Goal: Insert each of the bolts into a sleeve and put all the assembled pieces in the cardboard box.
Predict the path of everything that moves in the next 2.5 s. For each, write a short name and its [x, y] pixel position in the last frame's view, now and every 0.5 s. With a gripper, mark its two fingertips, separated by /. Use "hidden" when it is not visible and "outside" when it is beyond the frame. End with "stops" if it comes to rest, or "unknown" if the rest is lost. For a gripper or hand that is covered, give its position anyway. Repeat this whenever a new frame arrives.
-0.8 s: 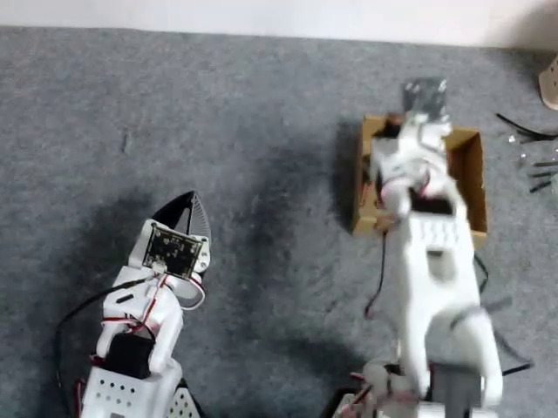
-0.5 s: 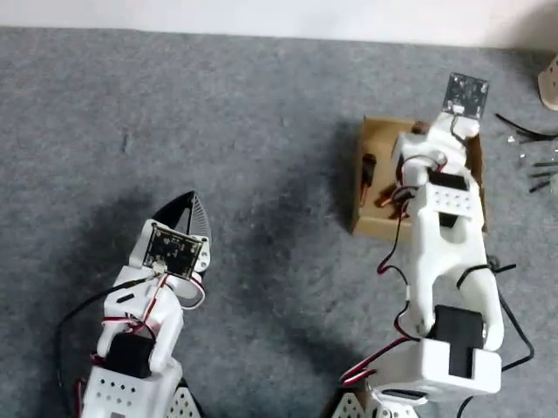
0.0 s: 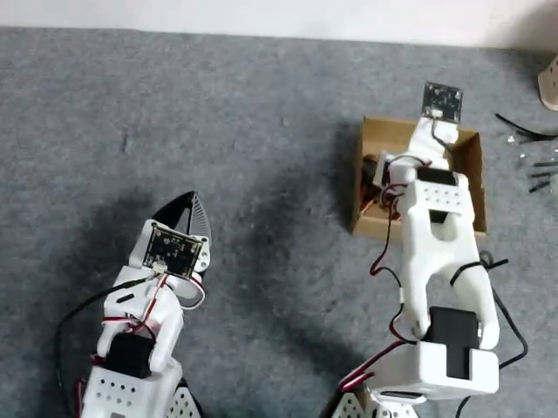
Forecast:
left gripper: [192, 192]/[195, 192] [192, 192]/[195, 192] [185, 226]/[189, 228] [178, 261]/[183, 263] [141, 278]/[146, 278] [130, 280]/[135, 280]
right gripper: [385, 163]/[418, 161] [384, 179]/[419, 181] [377, 224]/[413, 229] [371, 270]/[407, 278] [370, 285]/[406, 291] [371, 286]/[406, 292]

